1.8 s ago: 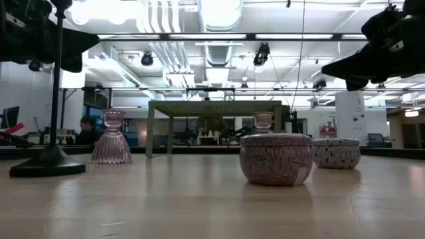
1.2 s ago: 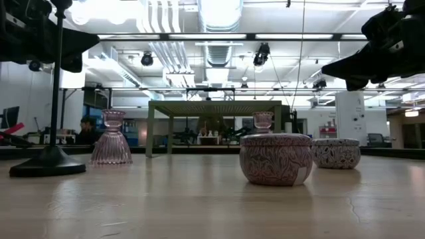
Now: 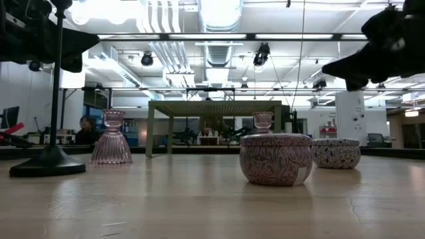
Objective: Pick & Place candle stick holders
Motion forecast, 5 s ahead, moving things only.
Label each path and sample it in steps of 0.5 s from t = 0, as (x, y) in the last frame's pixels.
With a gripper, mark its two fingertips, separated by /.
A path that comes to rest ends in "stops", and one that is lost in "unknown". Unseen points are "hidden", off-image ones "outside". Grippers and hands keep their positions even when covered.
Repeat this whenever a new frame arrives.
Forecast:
black metal candlestick holder: hidden hidden hidden hidden hidden hidden hidden hidden (398, 91) (324, 53) (272, 35)
robot's right gripper: (321, 70)/(321, 70) (327, 46)/(327, 46) outside outside outside outside outside outside outside outside (269, 5)/(269, 6)

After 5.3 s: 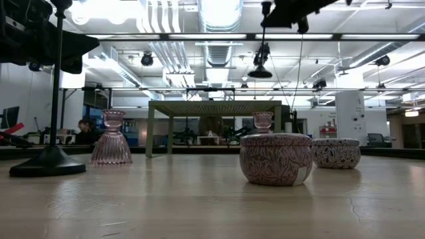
black metal candlestick holder: (262, 42) (252, 71) (252, 75) stops
robot's right gripper: (260, 28)/(261, 28) (248, 61)/(249, 61) (249, 70)/(249, 70) (247, 69)/(247, 70) (247, 75)/(248, 76) (251, 76)/(256, 78) (264, 65)/(270, 67) (275, 46)/(278, 55) (307, 2)/(298, 22) (388, 7)/(362, 34) outside/(424, 59)

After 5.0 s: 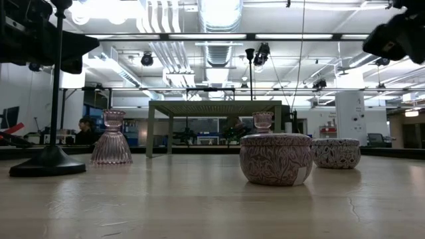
pink glass candlestick holder: hidden hidden (424, 169) (423, 159) (421, 124) (388, 75) (309, 42) (265, 61) (258, 84) (258, 91) (255, 91)
robot's right gripper: outside outside outside outside outside (395, 37)/(392, 38) (310, 16)/(308, 17) (267, 46)/(266, 46) (257, 72)/(257, 72) (258, 82)/(258, 82) (256, 81)/(256, 81)

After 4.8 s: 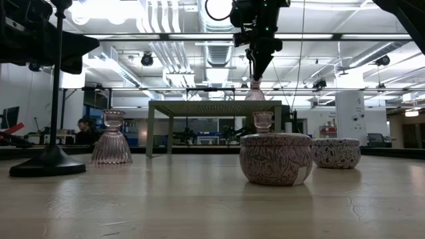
robot's right gripper: (256, 81)/(256, 81) (256, 81)/(255, 81) (256, 81)/(255, 81) (255, 77)/(254, 78) (253, 54)/(252, 55) (262, 31)/(259, 39) (318, 36)/(297, 56) (343, 97)/(314, 107) (345, 125)/(317, 130) (346, 142)/(319, 143) (349, 150)/(320, 150)

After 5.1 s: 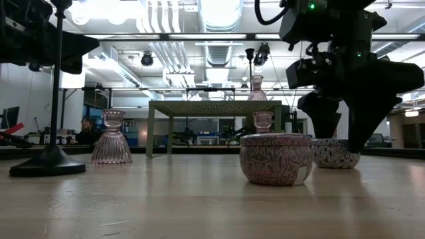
black and white patterned tin: (335, 153) (336, 153) (337, 153) (334, 144) (328, 129) (300, 104) (271, 78) (266, 80) (263, 82) (263, 85) (263, 90)
robot's right gripper: (352, 153)/(323, 152) (348, 156)/(320, 155) (344, 156)/(322, 155) (344, 155)/(322, 155) (336, 129)/(314, 132) (302, 75)/(283, 84) (266, 68)/(262, 75) (261, 78)/(263, 82) (259, 82)/(262, 85) (258, 85)/(262, 88) (257, 94)/(261, 97)

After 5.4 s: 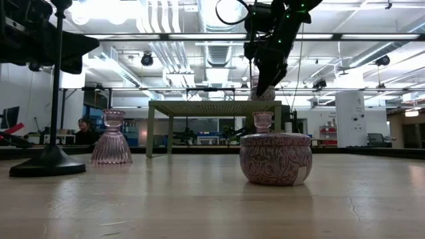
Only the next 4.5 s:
robot's right gripper: (258, 96)/(262, 98) (257, 95)/(261, 97) (256, 85)/(260, 88) (268, 63)/(270, 75) (280, 36)/(277, 55) (305, 43)/(290, 64) (311, 60)/(310, 60) (325, 22)/(325, 22) (334, 42)/(334, 42) (332, 52)/(332, 52)

